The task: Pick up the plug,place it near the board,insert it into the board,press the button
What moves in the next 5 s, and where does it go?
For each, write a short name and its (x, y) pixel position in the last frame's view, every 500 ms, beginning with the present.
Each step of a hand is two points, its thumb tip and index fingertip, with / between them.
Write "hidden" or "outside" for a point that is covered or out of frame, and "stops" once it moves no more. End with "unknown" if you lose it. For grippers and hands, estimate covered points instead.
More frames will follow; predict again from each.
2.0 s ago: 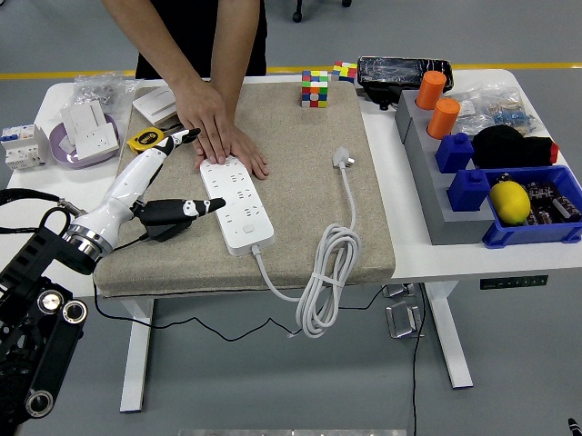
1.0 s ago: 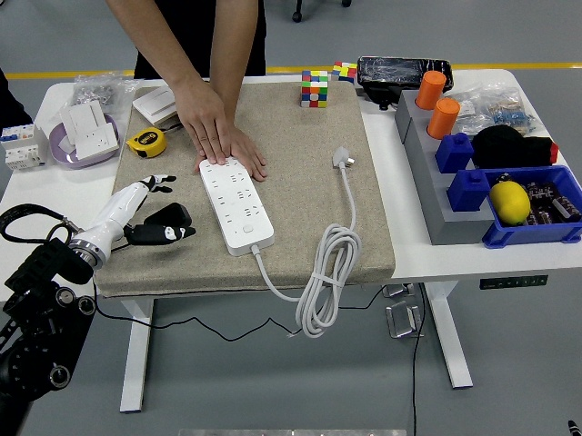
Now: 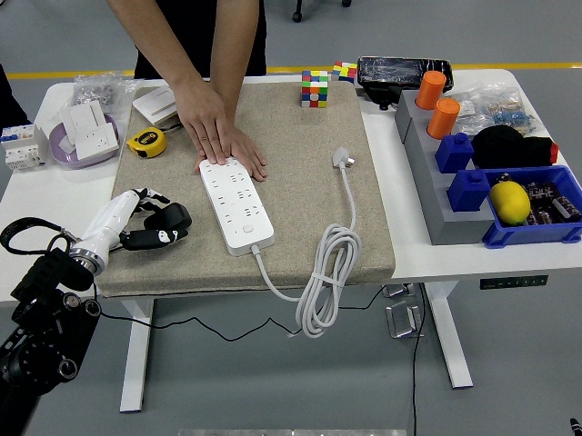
black power adapter plug: (168, 221) (166, 219) (163, 215) (177, 190) (231, 180) (218, 191) (212, 193) (210, 195) (209, 196) (215, 183) (213, 181)
left robot hand: (186, 233)/(169, 202) (180, 227)/(159, 208) (176, 223)/(156, 204) (192, 197)/(172, 175) (244, 190)/(227, 163) (232, 199)/(215, 175) (226, 200)/(209, 177) (223, 203)/(207, 179) (220, 205)/(206, 178) (226, 194)/(215, 165) (223, 193)/(214, 163)

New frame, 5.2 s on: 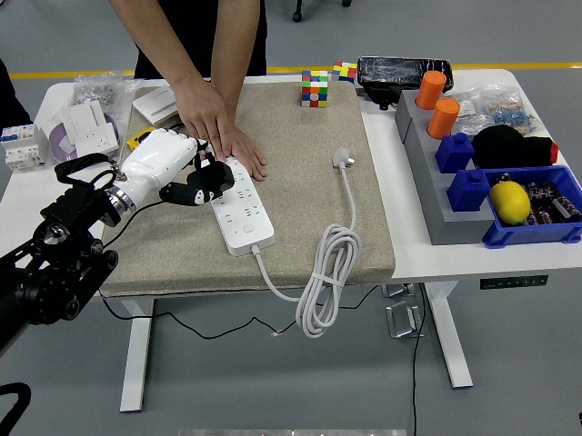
black power adapter plug: (211, 181) (207, 190) (205, 194) (206, 198) (206, 198) (206, 198) (206, 198) (205, 198) (204, 200) stops
left robot hand: (221, 193)/(213, 163) (218, 203)/(211, 173) (215, 208)/(208, 178) (216, 212)/(209, 181) (216, 212)/(209, 181) (217, 212)/(210, 181) (217, 212)/(211, 181) (214, 212)/(211, 180) (209, 214)/(215, 174) (209, 207)/(213, 159) (220, 173)/(202, 134)

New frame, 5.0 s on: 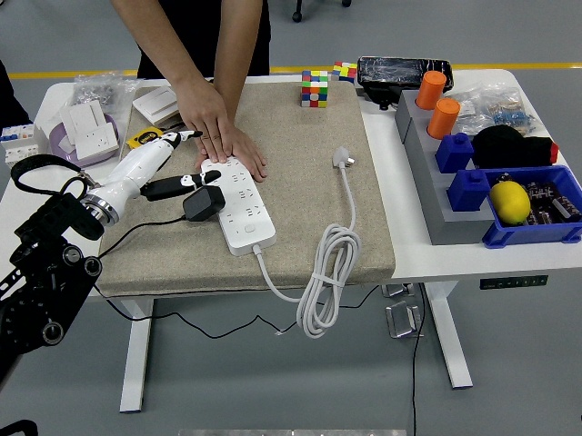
black power adapter plug: (204, 203) (204, 203) (204, 203) (204, 203) (204, 203) (207, 201) (213, 199) (217, 198) (218, 197) (216, 197) (213, 198)
left robot hand: (220, 173)/(202, 134) (172, 154)/(160, 160) (189, 188)/(196, 191) (202, 197)/(205, 193) (206, 203)/(203, 192) (219, 203)/(210, 190) (238, 202)/(226, 187) (254, 206)/(241, 186) (265, 208)/(252, 186) (269, 207)/(256, 183) (266, 201)/(253, 175)
human hand on the left: (225, 136)/(228, 156) (225, 136)/(228, 156) (225, 136)/(228, 156) (224, 135)/(227, 154) (221, 133)/(224, 156) (219, 135)/(222, 162) (223, 138)/(224, 166) (224, 138)/(225, 168) (223, 137)/(225, 163) (221, 136)/(224, 160) (221, 136)/(225, 158)

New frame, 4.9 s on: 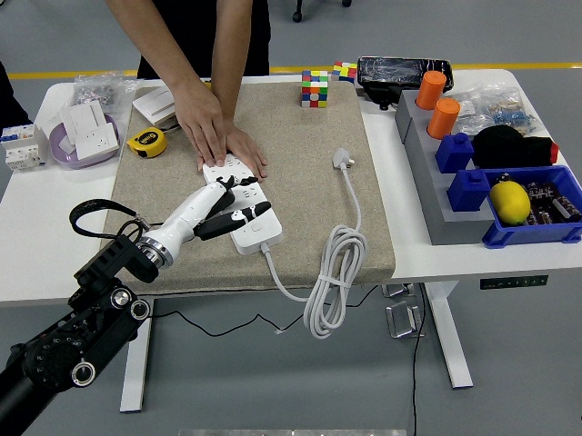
left robot hand: (270, 204)/(257, 180) (252, 190)/(236, 155) (241, 217)/(217, 180) (248, 226)/(227, 188) (256, 226)/(239, 188) (271, 226)/(254, 182) (297, 232)/(282, 172) (276, 254)/(288, 221) (262, 253)/(280, 228) (248, 251)/(266, 219) (242, 255)/(260, 224)

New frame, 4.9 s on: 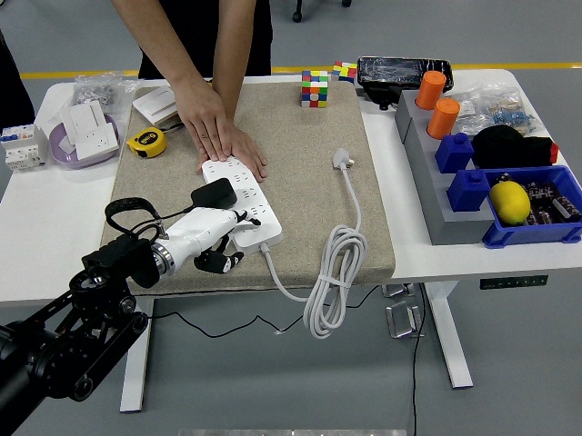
left robot hand: (242, 254)/(260, 223) (241, 258)/(259, 227) (239, 261)/(258, 228) (238, 236)/(254, 202) (228, 183)/(233, 153) (179, 138)/(191, 127) (132, 104)/(168, 105) (164, 133)/(195, 121) (223, 209)/(243, 173) (240, 253)/(256, 211) (236, 265)/(252, 223)

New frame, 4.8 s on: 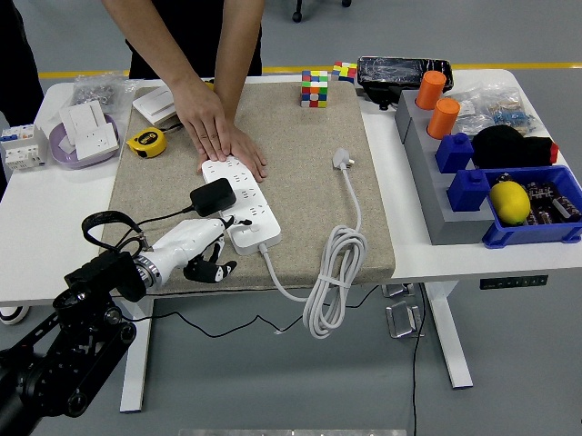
left robot hand: (236, 263)/(251, 223) (237, 266)/(253, 224) (238, 268)/(253, 226) (240, 269)/(255, 228) (240, 270)/(256, 229) (240, 262)/(256, 219) (242, 216)/(254, 168) (240, 220)/(238, 158) (227, 223)/(223, 169) (218, 221)/(209, 179) (221, 207)/(204, 185)

